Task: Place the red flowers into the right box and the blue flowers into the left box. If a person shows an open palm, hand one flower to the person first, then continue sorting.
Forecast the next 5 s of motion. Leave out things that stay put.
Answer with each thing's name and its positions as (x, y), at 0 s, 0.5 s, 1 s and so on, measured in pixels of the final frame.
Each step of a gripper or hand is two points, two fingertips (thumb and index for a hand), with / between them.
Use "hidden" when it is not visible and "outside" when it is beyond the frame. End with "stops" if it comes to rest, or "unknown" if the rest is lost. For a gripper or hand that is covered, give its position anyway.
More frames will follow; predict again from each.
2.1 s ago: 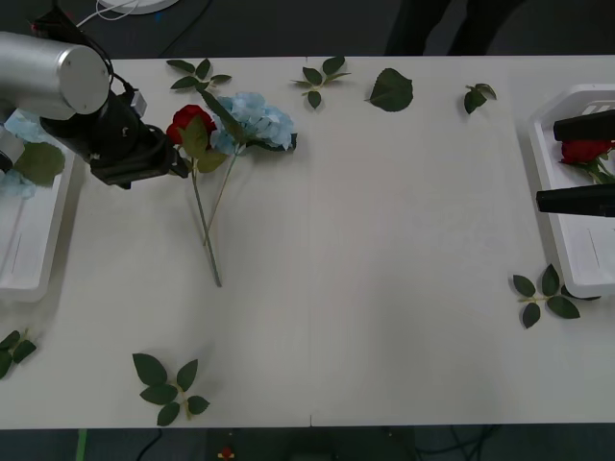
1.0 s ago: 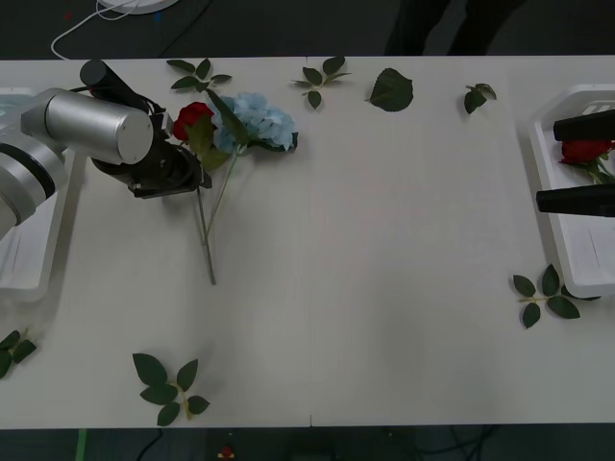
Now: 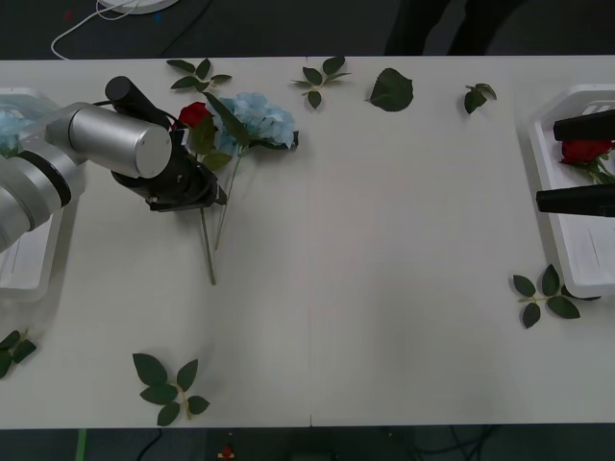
red rose: (201, 173) (204, 174) (206, 160) (148, 69) (180, 12) (285, 10) (380, 7) (423, 21) stops
robot's left gripper: (224, 200)/(181, 205) (207, 200)/(203, 201) (206, 184)/(205, 184) (147, 102)/(146, 102) (188, 18)/(187, 18) (288, 3)/(288, 3) outside (445, 0)/(444, 0) (444, 6)/(444, 6) (444, 6)/(443, 6) (459, 0)/(431, 10)
robot's right gripper: (540, 194)/(555, 132) (540, 194)/(555, 132) (540, 194)/(555, 132) (540, 194)/(555, 132) (540, 194)/(555, 132) (535, 214)/(546, 155) (512, 171)/(529, 120) (444, 152)/(469, 112) (415, 133)/(433, 106) (425, 117)/(425, 117) (425, 114)/(425, 114)

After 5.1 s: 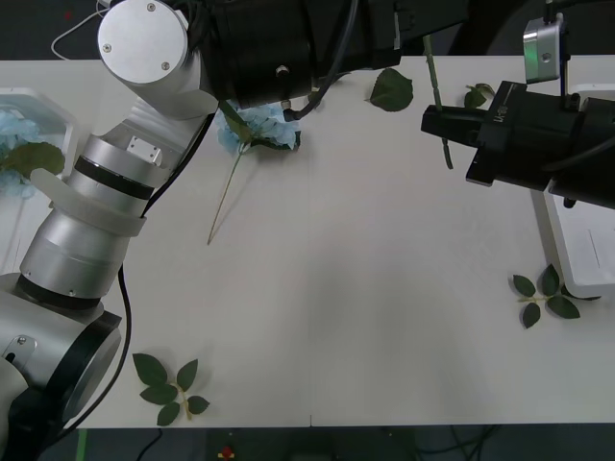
red rose: (426, 24) (459, 24) (543, 37) (610, 71) (611, 111) (612, 133) (612, 156) hidden hidden hidden hidden
robot's left gripper: outside/(427, 11) outside/(424, 12) (467, 2)/(423, 17) (347, 54)/(312, 44) (237, 118)/(193, 112) (253, 164)/(206, 153) (244, 170)/(200, 160) (264, 178)/(221, 166) (263, 187)/(221, 174) (246, 183)/(232, 178) (239, 178)/(239, 178)
robot's right gripper: (424, 114)/(424, 114) (430, 110)/(430, 110) (568, 137)/(568, 137) outside outside outside outside outside (608, 177)/outside (545, 175)/(582, 140) (516, 183)/(537, 127)

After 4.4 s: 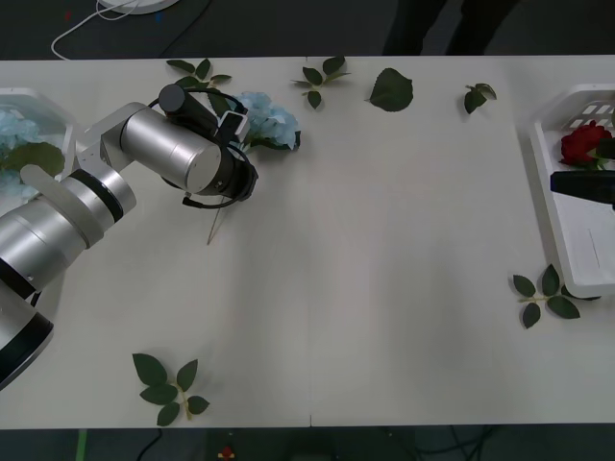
blue hydrangea: (250, 142) (252, 140) (236, 114) (190, 52) (154, 2) hidden hidden hidden hidden hidden hidden
human hand: outside outside (359, 5)/(363, 63) (351, 2)/(352, 59) (344, 0)/(344, 57) outside outside outside outside outside outside
robot's left gripper: (250, 185)/(228, 177) (238, 179)/(238, 179) (236, 168)/(236, 168) (146, 42)/(145, 43) outside outside outside outside outside outside outside
robot's right gripper: (556, 176)/(596, 147) (520, 179)/(542, 126) (511, 186)/(531, 129) stops

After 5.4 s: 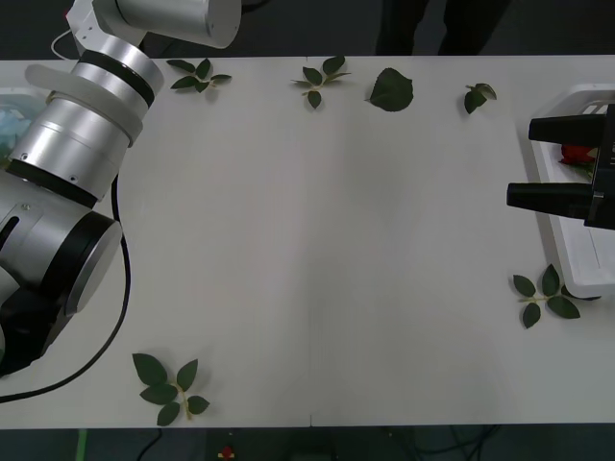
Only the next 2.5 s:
robot's left gripper: outside outside outside (81, 122)/(81, 64) (134, 144)/(129, 91) (130, 163)/(129, 103)

